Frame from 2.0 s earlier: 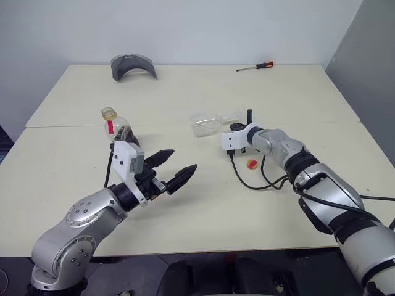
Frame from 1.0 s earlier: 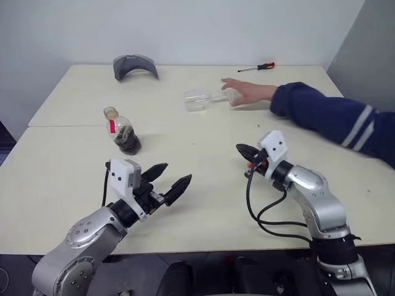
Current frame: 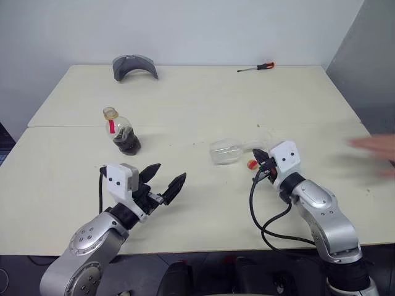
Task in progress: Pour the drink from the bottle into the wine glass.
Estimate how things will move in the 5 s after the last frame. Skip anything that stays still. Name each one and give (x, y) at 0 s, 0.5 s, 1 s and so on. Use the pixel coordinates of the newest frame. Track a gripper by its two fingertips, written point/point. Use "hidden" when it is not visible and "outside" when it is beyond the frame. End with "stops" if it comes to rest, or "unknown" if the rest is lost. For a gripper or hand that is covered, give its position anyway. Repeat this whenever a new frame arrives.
clear wine glass: (234, 150) (234, 150) (234, 150) (234, 145) (234, 139) (191, 102) (188, 111) (202, 122) (206, 128) (190, 136) (195, 131)
left gripper: (161, 163)/(186, 173) (160, 164)/(185, 173) (159, 164)/(183, 173) (159, 161)/(183, 170) (161, 157)/(185, 166) (154, 164)/(180, 172) (127, 170)/(156, 172) (138, 163)/(167, 166) (141, 163)/(170, 166) stops
right gripper: (252, 151)/(254, 149) (252, 153)/(256, 139) (252, 155)/(258, 130) (249, 149)/(253, 133) (248, 140)/(248, 136) (206, 116)/(208, 112) (192, 131)/(195, 128) (199, 141)/(203, 138) (204, 145)/(208, 142) (190, 152)/(194, 149) (192, 154)/(199, 147)

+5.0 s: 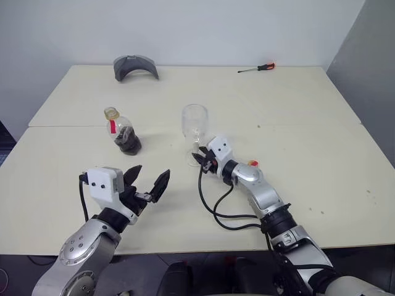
plastic drink bottle: (122, 133) (122, 133) (122, 133) (122, 133) (122, 133) (122, 133) (122, 133) (127, 130) (159, 105) (165, 99) (165, 99)
left gripper: (142, 165)/(170, 170) (139, 167)/(167, 171) (111, 157)/(142, 156) (106, 138)/(138, 138) (106, 134)/(138, 134) (109, 126)/(138, 126) (111, 125)/(138, 124) (114, 125)/(135, 123) (156, 96)/(172, 106) (162, 88)/(173, 102) (161, 88)/(171, 104)
right gripper: (192, 154)/(199, 147) (206, 166)/(221, 147) (223, 184)/(234, 158) (215, 181)/(225, 152) (210, 178)/(221, 148) (207, 176)/(218, 146) (206, 175)/(218, 145) (205, 173)/(217, 144) (209, 146)/(222, 120) (207, 113)/(226, 94) (200, 121)/(216, 99)

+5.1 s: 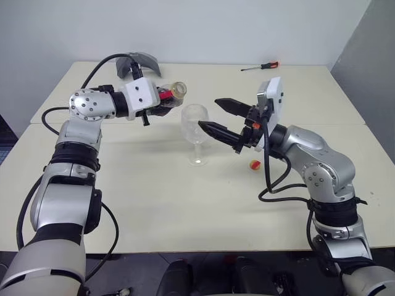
plastic drink bottle: (165, 99) (164, 96) (161, 93) (159, 90) (160, 88) (160, 86) (162, 86) (162, 86) (161, 83) stops
left gripper: (161, 88)/(171, 104) (161, 84)/(168, 102) (161, 81)/(165, 100) (162, 77)/(162, 97) (164, 76)/(162, 95) (166, 75)/(162, 93) (169, 75)/(162, 94) (169, 75)/(162, 93) (170, 73)/(161, 90) (169, 73)/(158, 89) (169, 72)/(158, 88)

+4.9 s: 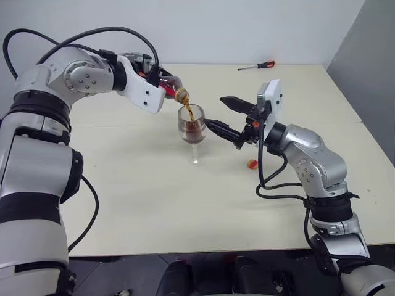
plastic drink bottle: (159, 81) (158, 80) (158, 79) (159, 77) (158, 79) (157, 83) (154, 83) (137, 90) (127, 106) (116, 122) (115, 129)
left gripper: (169, 72)/(158, 89) (169, 71)/(157, 87) (169, 71)/(157, 87) (171, 69)/(157, 84) (168, 70)/(159, 87) (160, 73)/(163, 90) (150, 75)/(164, 87) (128, 85)/(149, 91) (117, 102)/(137, 105) (105, 119)/(126, 119) (104, 126)/(124, 125)
right gripper: (203, 120)/(220, 99) (204, 120)/(220, 99) (204, 120)/(220, 99) (204, 120)/(220, 100) (205, 121)/(221, 100) (206, 129)/(221, 107) (206, 151)/(219, 125) (206, 171)/(218, 145) (206, 169)/(219, 143) (205, 166)/(220, 142) (206, 163)/(221, 140)

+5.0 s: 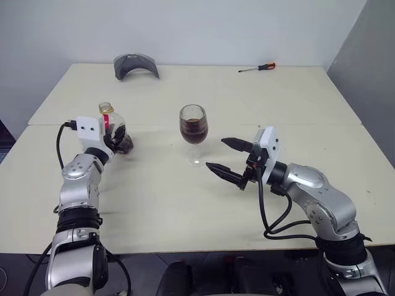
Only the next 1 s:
left gripper: (104, 126)/(124, 125) (99, 126)/(130, 126) (95, 136)/(127, 137)

